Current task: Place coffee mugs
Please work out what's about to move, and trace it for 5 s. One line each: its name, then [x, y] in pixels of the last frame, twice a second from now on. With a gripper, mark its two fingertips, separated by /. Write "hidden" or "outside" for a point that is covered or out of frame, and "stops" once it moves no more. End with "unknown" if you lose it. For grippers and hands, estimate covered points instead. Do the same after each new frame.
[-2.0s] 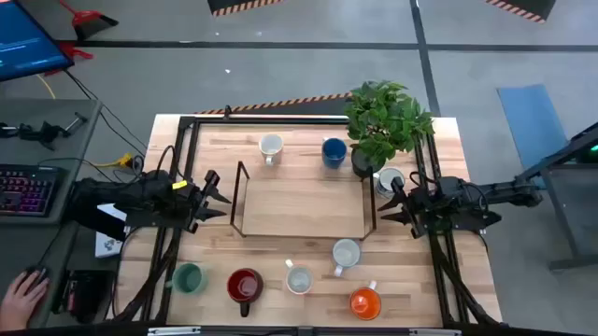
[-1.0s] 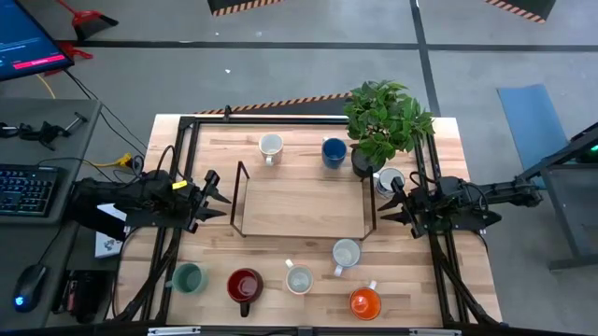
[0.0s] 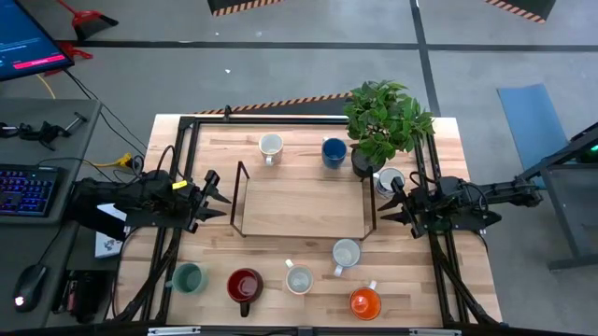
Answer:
robot's left gripper: [231, 204]/[227, 213] [231, 204]/[227, 213] [232, 200]/[229, 210] [233, 201]/[229, 210] [233, 201]/[229, 211] [234, 197]/[231, 207] [235, 191]/[233, 201] stops
robot's right gripper: [380, 217]/[377, 211] [380, 217]/[377, 211] [380, 217]/[377, 211] [380, 217]/[377, 211] [380, 217]/[377, 211] [378, 191]/[378, 185] [396, 178]/[396, 172] [393, 181]/[394, 174] [401, 186]/[403, 181] [396, 196]/[397, 190] [393, 194]/[395, 189]

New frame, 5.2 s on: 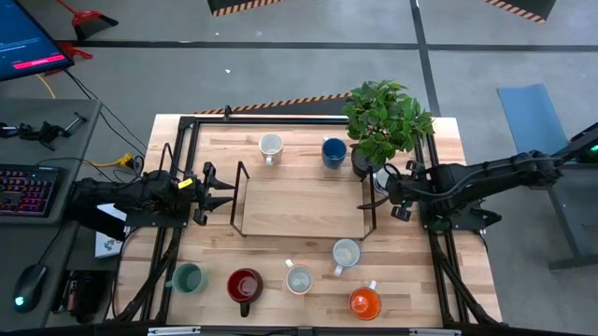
blue and white patterned mug: [387, 182] [387, 182] [386, 182] [384, 182] [382, 183] [383, 183] [385, 183] [390, 189] [397, 203] [404, 217] [375, 210]
robot's right gripper: [393, 194]/[394, 188] [393, 192]/[395, 187] [386, 191]/[387, 185] [386, 190]/[387, 184] [386, 192]/[387, 186] [386, 191]/[387, 186] [389, 191]/[389, 191] [393, 197]/[393, 197] [402, 214]/[402, 214] [411, 224]/[411, 224] [391, 222]/[391, 222]

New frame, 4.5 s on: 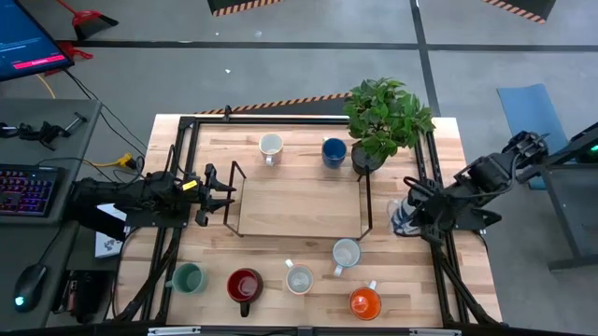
blue and white patterned mug: [404, 217] [375, 210] [342, 195] [326, 193] hidden hidden hidden hidden hidden hidden [343, 186]
robot's right gripper: [411, 224]/[411, 224] [391, 222]/[391, 222] [351, 205]/[351, 205] [333, 203]/[333, 203] [334, 212]/[334, 212] [337, 203]/[337, 203] [341, 196]/[341, 196] [345, 196]/[345, 196] [344, 197]/[344, 195] [345, 201]/[345, 195] [347, 202]/[347, 195]

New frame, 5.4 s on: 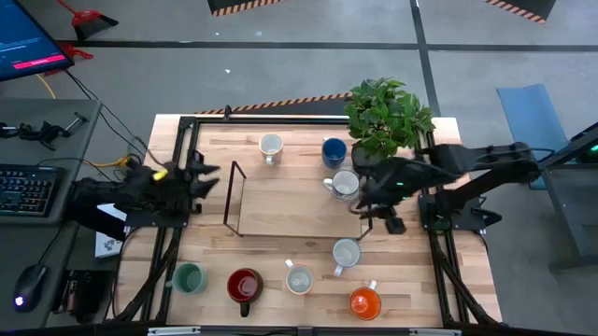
robot's left gripper: [220, 167]/[220, 177] [226, 129]/[231, 139] [260, 110]/[263, 119] [260, 117]/[262, 124] [265, 127]/[268, 133] [268, 128]/[271, 135] [267, 128]/[270, 135] [268, 130]/[271, 137] [268, 127]/[270, 134] [264, 135]/[266, 142] [265, 135]/[267, 141]
robot's right gripper: [360, 218]/[358, 210] [383, 206]/[381, 198] [385, 203]/[383, 195] stops

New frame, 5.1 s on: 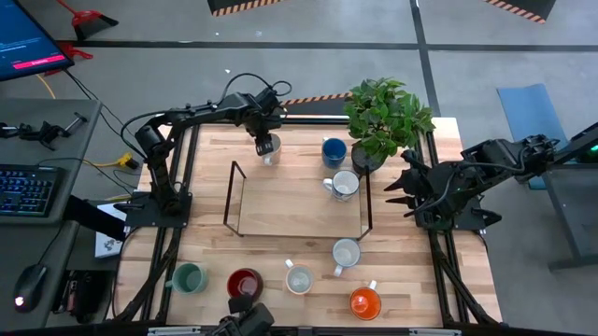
cream mug: [270, 148] [268, 150] [268, 157] [265, 178] [261, 201] [258, 212] [254, 202] [254, 191] stops
robot's left gripper: [266, 136]/[267, 141] [267, 138]/[267, 139] [269, 142]/[269, 142] [274, 171]/[274, 172] [269, 196]/[268, 196] [258, 202]/[257, 202] [259, 193]/[259, 193] [257, 174]/[257, 175] [259, 175]/[259, 176] [259, 172]/[259, 177] [258, 170]/[258, 176]
robot's right gripper: [386, 200]/[385, 192] [386, 200]/[385, 192] [386, 200]/[385, 192] [386, 200]/[385, 192] [384, 201]/[383, 193] [378, 205]/[377, 197] [375, 207]/[374, 199] stops

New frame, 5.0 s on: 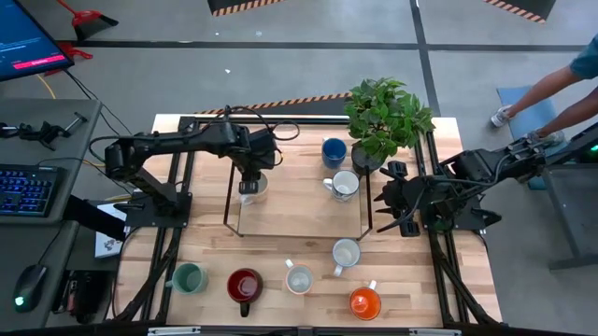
robot's left gripper: [258, 170]/[258, 176] [269, 155]/[269, 162] [313, 142]/[313, 149] [321, 143]/[320, 149] [300, 144]/[299, 150] [248, 152]/[248, 160] [241, 166]/[240, 174] [282, 137]/[281, 145] [316, 139]/[315, 145] [322, 145]/[320, 151] [325, 146]/[323, 152]
robot's right gripper: [376, 210]/[375, 202] [376, 210]/[375, 202] [383, 214]/[381, 206] [389, 214]/[387, 207] [371, 209]/[370, 200] [322, 177]/[322, 169] [302, 157]/[303, 149] [354, 182]/[354, 174] [395, 199]/[394, 191] [399, 203]/[399, 195] [399, 202]/[399, 195]

